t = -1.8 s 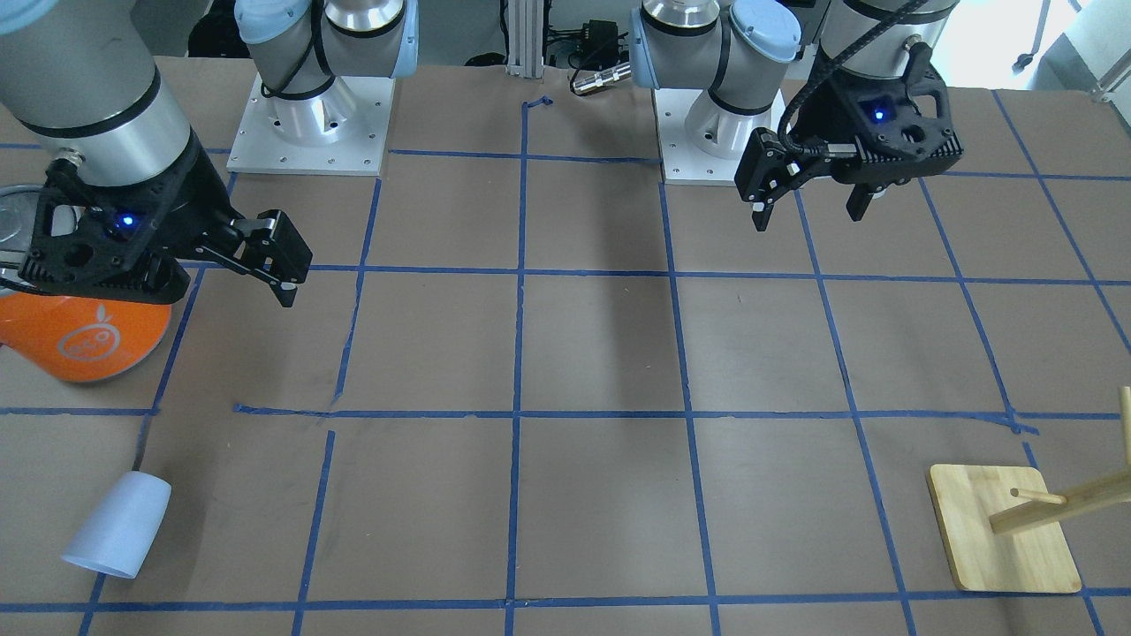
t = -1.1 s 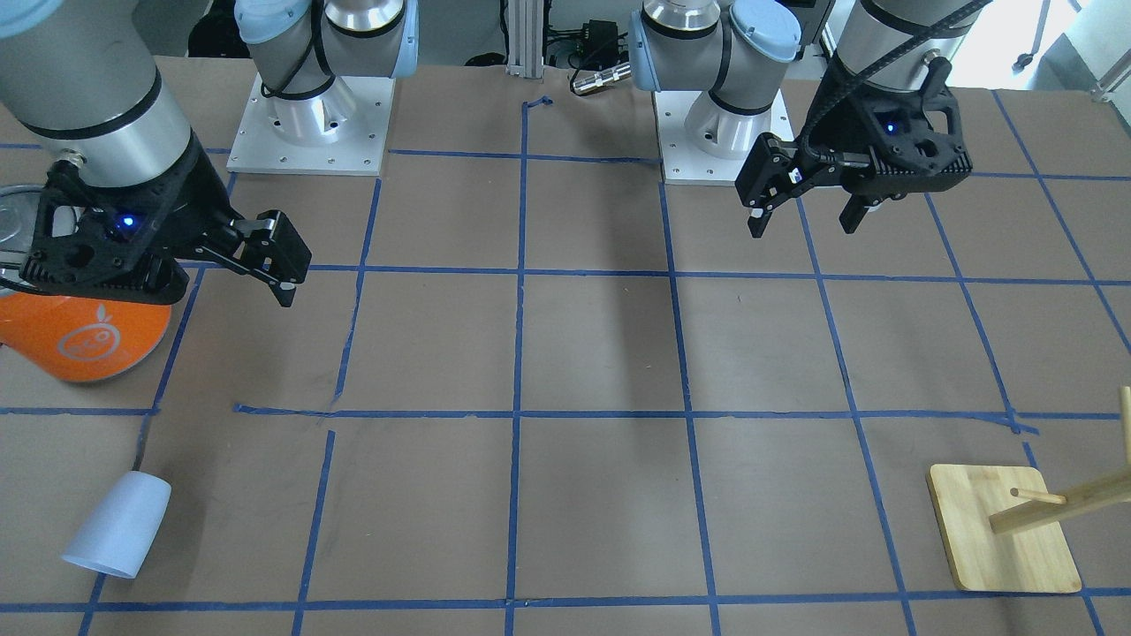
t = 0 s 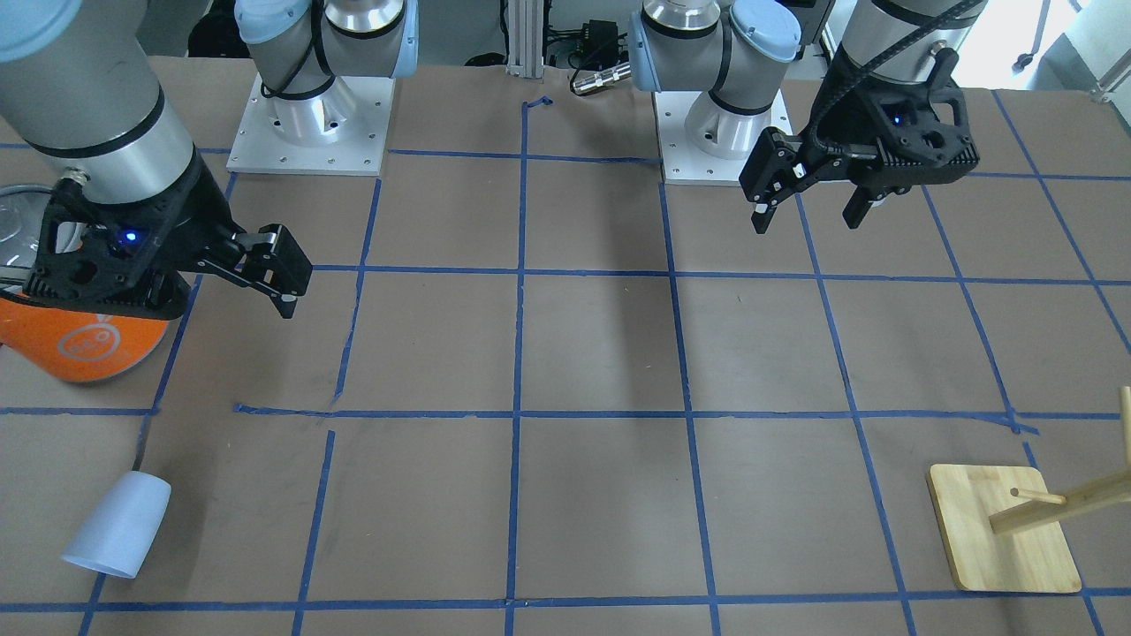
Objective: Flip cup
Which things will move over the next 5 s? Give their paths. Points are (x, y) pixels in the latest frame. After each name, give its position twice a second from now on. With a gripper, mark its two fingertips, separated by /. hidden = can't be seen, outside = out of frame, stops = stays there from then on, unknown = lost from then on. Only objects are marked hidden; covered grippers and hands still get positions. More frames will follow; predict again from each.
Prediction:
light blue cup: (118, 525) (118, 525) (118, 525) (118, 525) (118, 525) (118, 525) (113, 526) (119, 528) (185, 523) (344, 492) (503, 460)
robot's right gripper: (289, 311)/(191, 302) (249, 351)/(158, 337) (187, 442)/(100, 430) (153, 509)/(73, 495) (151, 522)/(79, 503) (165, 522)/(96, 502) (169, 519)/(101, 501) (149, 528)/(92, 512) (239, 515)/(169, 521) (443, 473)/(397, 518) (549, 442)/(542, 493)

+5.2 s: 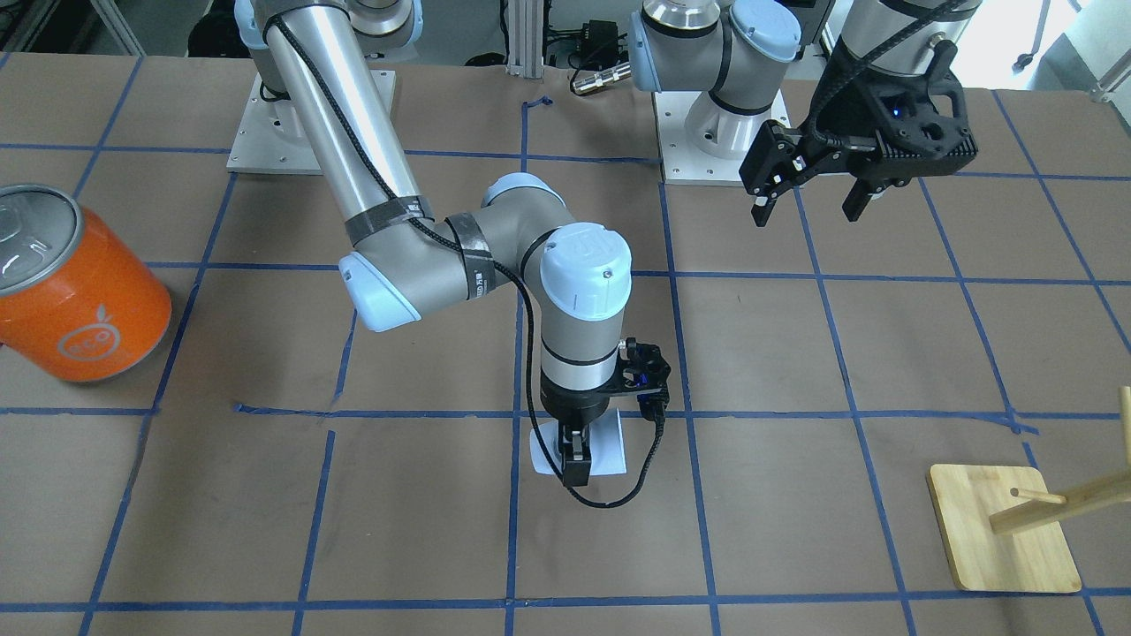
light blue cup: (580, 445) (585, 430) (587, 426) (587, 429) (593, 437) (596, 440) (595, 439) (594, 432) (594, 429) (594, 429) (610, 444)
robot's left gripper: (843, 216)/(760, 222) (843, 217)/(760, 222) (843, 217)/(760, 222) (843, 217)/(760, 222) (843, 217)/(760, 222) (843, 216)/(760, 222) (841, 221)/(758, 226) (799, 309)/(725, 311) (737, 410)/(677, 412) (641, 428)/(595, 422) (597, 443)/(571, 436)
robot's right gripper: (568, 429)/(570, 478) (575, 409)/(582, 454) (572, 409)/(580, 454) (574, 413)/(582, 458) (578, 414)/(586, 466) (582, 410)/(586, 467) (566, 409)/(542, 467) (411, 422)/(332, 465) (357, 342)/(263, 347) (349, 302)/(256, 299) (321, 281)/(226, 276)

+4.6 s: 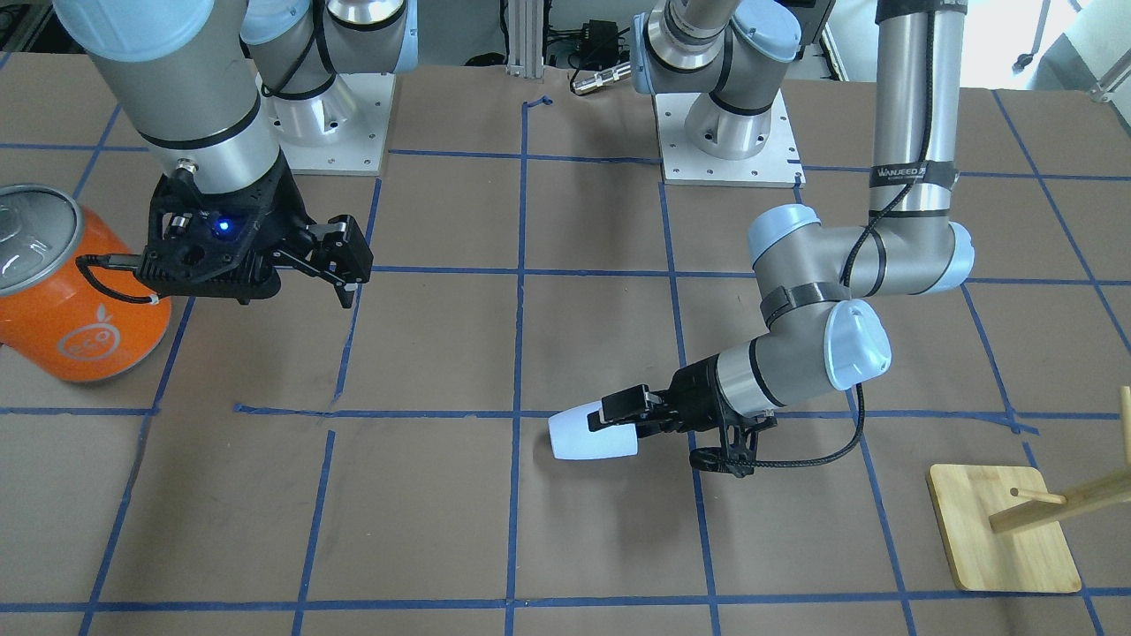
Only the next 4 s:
light blue cup: (594, 429) (612, 446) (630, 463) (668, 481) (769, 505) (837, 519) (831, 514) stops
robot's left gripper: (636, 430)/(591, 424) (592, 444)/(571, 438) (582, 444)/(579, 444) (677, 496)/(672, 496) (793, 528)/(787, 527) (809, 523)/(803, 522) (821, 522)/(793, 520) (853, 460)/(772, 454) (868, 309)/(779, 302)
robot's right gripper: (347, 300)/(254, 297) (317, 279)/(222, 273) (302, 258)/(206, 250) stops

